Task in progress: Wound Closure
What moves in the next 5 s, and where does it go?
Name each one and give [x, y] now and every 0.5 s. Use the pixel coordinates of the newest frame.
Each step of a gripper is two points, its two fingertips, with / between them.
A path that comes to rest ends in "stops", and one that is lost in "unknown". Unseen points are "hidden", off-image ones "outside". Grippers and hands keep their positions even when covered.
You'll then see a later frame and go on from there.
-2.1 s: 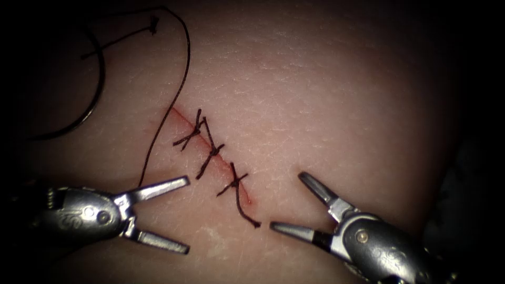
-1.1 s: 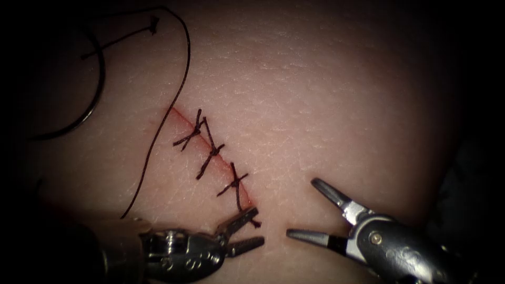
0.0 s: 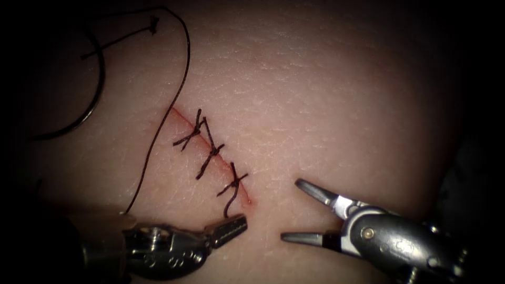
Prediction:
black suture tail: [229, 221] [230, 221] [231, 222] [230, 223] [229, 224] [205, 223] [156, 210] [122, 177] [99, 151] [70, 182] [48, 173]
left gripper: [244, 218]/[246, 226] [241, 219]/[243, 228] [242, 218]/[244, 226] [243, 219]/[245, 227] [244, 221]/[246, 229] [220, 221]/[222, 230] [168, 210]/[170, 219] [132, 182]/[134, 190] [104, 163]/[106, 170] [75, 183]/[77, 193] [49, 188]/[54, 213]
right gripper: [297, 182]/[282, 237] [248, 177]/[248, 227] [215, 175]/[213, 223] [202, 183]/[201, 216] [189, 192]/[188, 208] [207, 192]/[205, 217] [257, 187]/[251, 239] [284, 190]/[276, 242] [305, 193]/[295, 246] [306, 198]/[296, 250] [305, 202]/[297, 255]

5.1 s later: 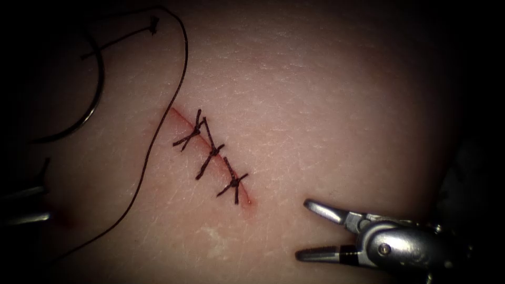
black suture tail: [44, 170] hidden [120, 154] [116, 151] [76, 155] [80, 164] [123, 180] [129, 187] stops
left gripper: [44, 188]/[49, 216] [38, 144]/[57, 223] [101, 157]/[111, 218] [122, 158]/[124, 207] [80, 159]/[77, 211] [80, 176]/[76, 231] [125, 188]/[123, 241] [71, 193]/[103, 235] [45, 186]/[85, 240] [54, 170]/[81, 254] [94, 164]/[104, 253]
right gripper: [305, 203]/[297, 256] [305, 207]/[296, 259] [302, 211]/[293, 263] [299, 213]/[290, 266] [294, 211]/[284, 264] [286, 215]/[277, 269] [284, 221]/[275, 274] [280, 223]/[271, 275] [279, 212]/[268, 266] [281, 195]/[266, 253] [281, 169]/[268, 233]

